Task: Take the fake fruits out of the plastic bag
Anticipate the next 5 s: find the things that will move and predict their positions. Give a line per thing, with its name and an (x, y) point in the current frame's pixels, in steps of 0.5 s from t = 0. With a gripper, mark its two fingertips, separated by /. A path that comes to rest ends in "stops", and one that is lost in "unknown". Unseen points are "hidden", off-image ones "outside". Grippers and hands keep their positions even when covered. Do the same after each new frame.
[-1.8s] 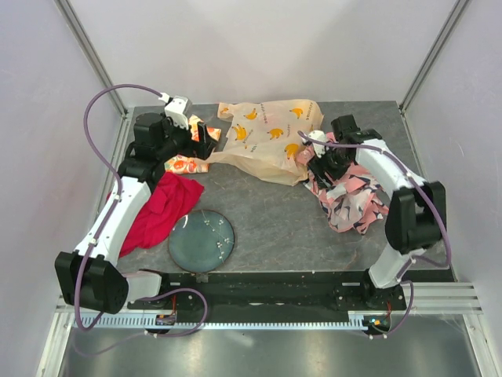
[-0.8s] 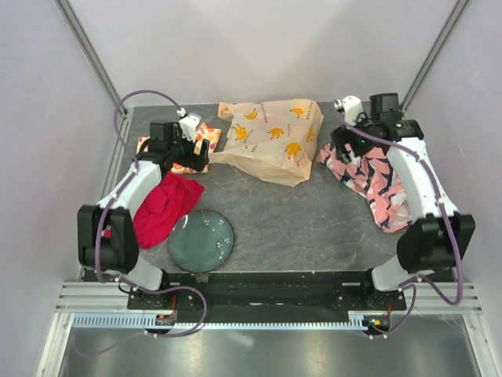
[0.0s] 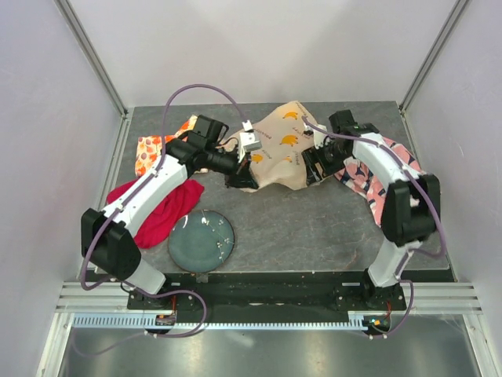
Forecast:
banana-print plastic bag: (276, 148) (274, 139) (271, 134) (272, 133) (274, 131) (280, 130) (297, 137) (289, 143) (276, 146) (276, 144) (275, 140)
red bell pepper: hidden hidden hidden hidden hidden (261, 142) (275, 145) (273, 153) (273, 159) stops
robot's left gripper: (258, 185)/(258, 185) (223, 138)/(239, 154) (219, 146)/(233, 163) (225, 154)/(226, 155) (233, 144)/(233, 144) (242, 142)/(242, 142) (259, 152)/(259, 152) (251, 157)/(251, 157) (251, 161)/(251, 161) (251, 159)/(251, 159) (254, 143)/(254, 143)
robot's right gripper: (308, 184)/(322, 176) (302, 140)/(317, 130) (296, 153)/(313, 140) (285, 185)/(304, 184) (274, 173)/(292, 174) (328, 166)/(328, 166) (294, 156)/(304, 145) (289, 161)/(299, 153) (292, 151)/(308, 139) (298, 155)/(309, 146) (286, 153)/(294, 142)

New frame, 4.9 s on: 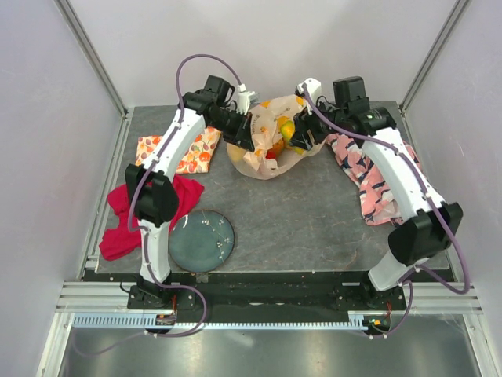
banana-print plastic bag: (275, 137) (276, 148) (274, 151) (268, 152) (268, 153) (274, 163) (274, 165) (273, 169) (272, 167) (273, 164) (270, 156)
yellow-green mango: (292, 137) (280, 161) (279, 161) (280, 165) (278, 164) (196, 144) (199, 215) (197, 227) (196, 231) stops
red bell pepper: (271, 155) (268, 167) (264, 169) (255, 169) (255, 169) (259, 175) (259, 175) (256, 175) (257, 174) (258, 173) (260, 167)
small pineapple: (273, 145) hidden hidden hidden hidden hidden hidden hidden hidden (257, 158) (256, 151)
robot's left gripper: (254, 150)/(254, 150) (238, 138)/(250, 142) (253, 144)/(260, 153) (269, 155)/(275, 159) (274, 158)/(275, 159) (184, 139)/(188, 142) (189, 213)/(193, 210) (181, 208)/(191, 203) (208, 181)/(218, 196) (227, 170)/(227, 170) (235, 155)/(235, 155)
robot's right gripper: (290, 143)/(300, 131) (277, 165)/(284, 157) (276, 164)/(282, 155) (276, 168)/(281, 158) (275, 169)/(281, 157) (286, 183)/(295, 171) (285, 176)/(294, 164) (288, 155)/(298, 139) (276, 187)/(279, 175) (276, 185)/(280, 177) (269, 162)/(283, 146)

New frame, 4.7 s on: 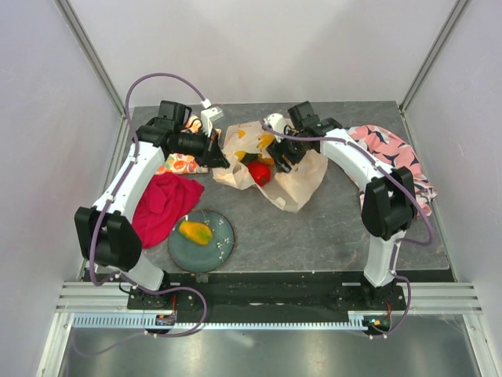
banana-print plastic bag: (273, 163) (268, 152) (263, 144) (262, 140) (264, 140) (262, 139) (260, 140) (259, 143) stops
red bell pepper: (259, 173) (261, 164) (257, 156) (250, 151) (250, 150) (250, 148) (250, 149) (248, 153) (247, 153) (248, 154) (259, 144)
small pineapple: (257, 158) (256, 147) (252, 139) (249, 136) hidden hidden hidden hidden hidden hidden hidden
yellow fake fruit: (240, 155) hidden hidden hidden hidden hidden hidden (234, 144) hidden hidden hidden
robot's left gripper: (229, 165)/(229, 165) (236, 152)/(236, 152) (238, 153)/(238, 153) (236, 155)/(236, 155) (234, 151)/(234, 151) (233, 152)/(233, 152) (232, 155)/(232, 155) (224, 162)/(224, 162) (227, 159)/(227, 159) (228, 157)/(228, 157) (228, 142)/(228, 142)
robot's right gripper: (278, 170)/(288, 157) (265, 154)/(279, 139) (249, 141)/(265, 127) (272, 141)/(273, 141) (268, 161)/(275, 151) (248, 158)/(260, 145) (244, 155)/(256, 142) (243, 150)/(254, 138) (242, 156)/(255, 143) (247, 163)/(258, 151) (262, 158)/(272, 141)

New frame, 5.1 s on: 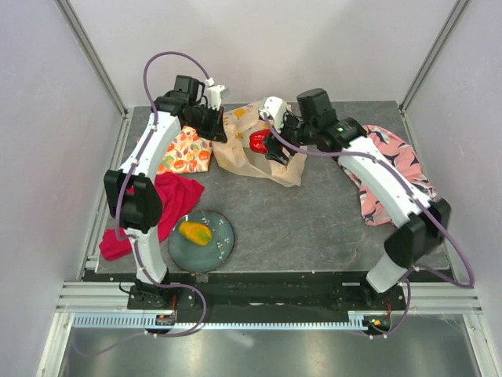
banana-print plastic bag: (259, 144) (260, 142) (260, 141) (260, 141) (260, 143) (261, 144) (267, 143) (285, 146) (290, 164) (297, 169) (296, 172)
yellow-green mango: (195, 232) (195, 232) (195, 232) (184, 240) stops
red bell pepper: (262, 141) (226, 185) (205, 212) (202, 225) stops
small pineapple: hidden hidden hidden hidden hidden hidden hidden (275, 143) (286, 160) stops
yellow fake fruit: hidden hidden hidden hidden hidden hidden hidden (250, 157) (258, 167) hidden hidden
robot's left gripper: (227, 140)/(227, 140) (185, 123)/(206, 129) (151, 134)/(174, 138) (159, 135)/(180, 140) (191, 162)/(210, 173) (216, 157)/(234, 165) (233, 169)/(233, 169) (238, 166)/(238, 166) (254, 166)/(254, 166) (248, 157)/(248, 157) (246, 153)/(246, 153)
robot's right gripper: (266, 156)/(275, 136) (233, 200)/(234, 182) (213, 223)/(217, 209) (206, 230)/(213, 215) (259, 175)/(267, 155) (275, 181)/(291, 163) (287, 170)/(291, 166) (339, 150)/(339, 150) (312, 153)/(325, 140) (280, 166)/(282, 156) (282, 176)/(281, 171)

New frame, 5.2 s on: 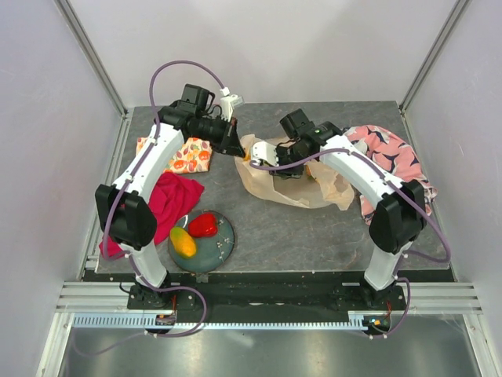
banana-print plastic bag: (295, 172) (280, 169) (276, 164) (276, 161) (275, 158) (272, 152) (268, 145) (264, 152) (255, 156) (253, 164) (262, 171)
small pineapple: (284, 162) (274, 157) (271, 152) (273, 146) (265, 147) (260, 129) (256, 104) (250, 114) (232, 133) (217, 165) (219, 197)
robot's left gripper: (245, 155)/(245, 155) (243, 156)/(243, 156) (245, 158)/(245, 158) (242, 136)/(242, 136) (238, 131)/(240, 131) (222, 110)/(236, 113) (210, 85)/(222, 96) (227, 94)/(231, 97) (216, 102)/(216, 102) (204, 157)/(204, 157) (211, 196)/(211, 196)
robot's right gripper: (283, 178)/(282, 169) (274, 174)/(270, 154) (261, 153)/(260, 146) (270, 147)/(270, 147) (250, 153)/(250, 153) (253, 95)/(253, 95) (245, 89)/(245, 89) (236, 99)/(236, 99) (246, 133)/(253, 120) (266, 177)/(277, 166) (281, 159)/(297, 147)

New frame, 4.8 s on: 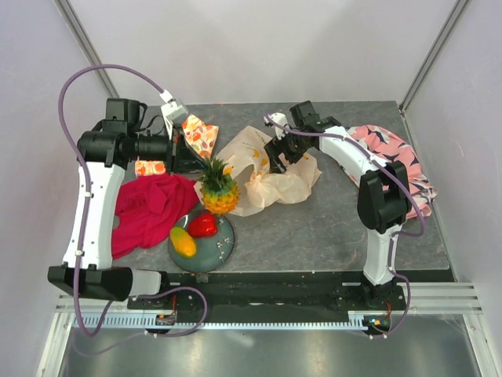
banana-print plastic bag: (260, 173) (266, 167) (270, 162) (269, 163) (268, 163) (264, 166) (265, 165) (268, 158) (276, 151) (285, 163) (290, 169)
small pineapple: (219, 188) (218, 215) (218, 236) (218, 232) (202, 241) (194, 246) stops
robot's left gripper: (209, 166)/(209, 166) (216, 224)/(216, 224) (221, 212)/(221, 212) (219, 210)/(219, 211) (212, 173)/(222, 198) (210, 162)/(225, 181) (210, 168)/(225, 184) (224, 178)/(224, 178) (237, 157)/(237, 157) (248, 154)/(248, 154) (250, 151)/(250, 151)
robot's right gripper: (272, 173)/(285, 159) (280, 161)/(296, 148) (276, 166)/(291, 152) (275, 166)/(289, 152) (281, 154)/(296, 138) (271, 181)/(278, 156) (262, 209)/(264, 185) (267, 195)/(267, 195) (326, 169)/(326, 169) (293, 149)/(303, 130) (271, 177)/(273, 168)

